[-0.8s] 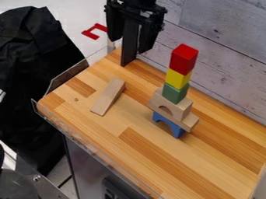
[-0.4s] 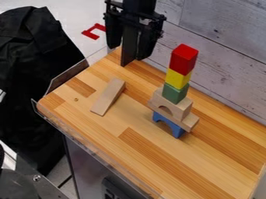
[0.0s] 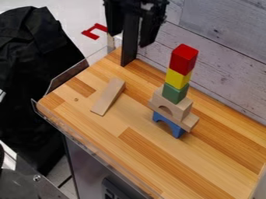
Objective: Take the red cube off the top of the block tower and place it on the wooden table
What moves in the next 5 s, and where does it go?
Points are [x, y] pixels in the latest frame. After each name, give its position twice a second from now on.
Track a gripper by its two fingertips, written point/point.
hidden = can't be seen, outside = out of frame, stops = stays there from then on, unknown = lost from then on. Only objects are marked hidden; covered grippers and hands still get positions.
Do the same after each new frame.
red cube: [183, 59] [183, 59] [183, 59] [183, 59] [182, 59] [182, 59] [177, 46] [148, 67] [119, 108] [122, 131] [126, 138]
black robot gripper: [113, 35]/[143, 47] [142, 25]/[173, 41] [163, 35]/[198, 52] [166, 45]/[199, 61] [166, 50]/[194, 63] [167, 55]/[190, 65] [160, 43]/[183, 52] [132, 63]/[153, 74] [103, 104]/[123, 116] [106, 129]/[125, 141] [111, 138]/[129, 148]

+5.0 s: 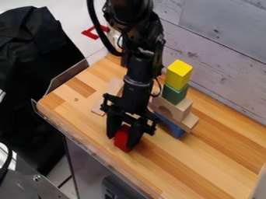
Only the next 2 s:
black robot gripper: [111, 138]/[129, 148] [109, 112]/[139, 125] [103, 81]/[133, 95] [104, 64]/[135, 79] [109, 64]/[139, 80]

